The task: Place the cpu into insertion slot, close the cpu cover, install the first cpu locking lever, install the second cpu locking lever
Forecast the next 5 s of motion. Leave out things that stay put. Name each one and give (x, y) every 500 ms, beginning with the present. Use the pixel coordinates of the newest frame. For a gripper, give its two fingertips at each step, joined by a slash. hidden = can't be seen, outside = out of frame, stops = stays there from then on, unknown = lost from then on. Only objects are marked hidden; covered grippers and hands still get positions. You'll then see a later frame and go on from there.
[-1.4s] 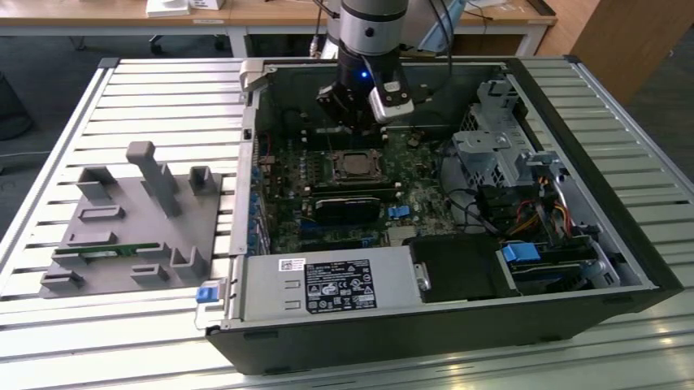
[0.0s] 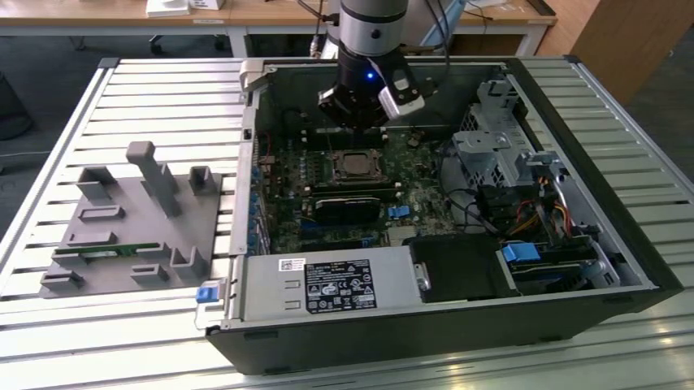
gripper: (357, 151)/(356, 151) (357, 151)/(356, 151) (357, 151)/(356, 151) (356, 151)/(355, 151) (349, 151)/(349, 151) (348, 151)/(348, 151) (346, 151)/(346, 151) (342, 151)/(342, 151) (341, 151)/(340, 151) (338, 151)/(337, 151) (333, 152)/(333, 152)

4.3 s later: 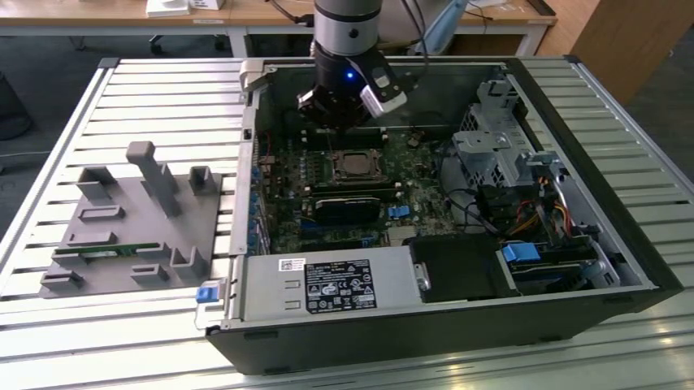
gripper: (339, 151)/(339, 151) (335, 151)/(334, 151) (331, 152)/(330, 152) (328, 152)/(328, 152) (327, 152)/(326, 152) (325, 152)/(325, 152) (324, 152)/(324, 152) (323, 151)/(323, 151) (322, 148)/(322, 149) stops

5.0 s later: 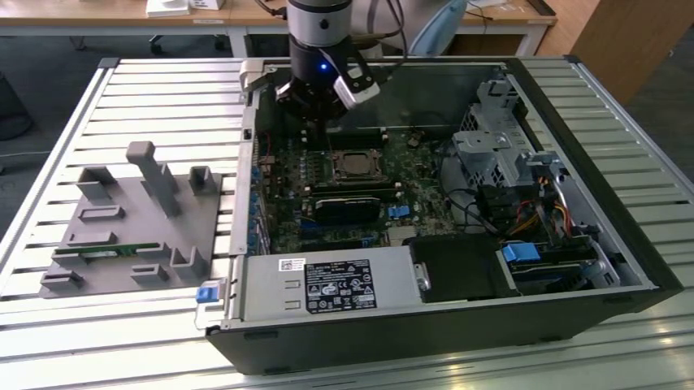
metal CPU locking lever: (329, 138) (329, 138) (329, 138) (329, 138) (334, 138) (343, 139) (347, 141) stops
gripper: (320, 144)/(320, 144) (319, 142)/(319, 142) (319, 141)/(319, 141) (322, 140)/(321, 140) (328, 140)/(328, 140) (337, 139)/(336, 139) (343, 139)/(343, 139) (343, 138)/(342, 138) (344, 140)/(343, 140) stops

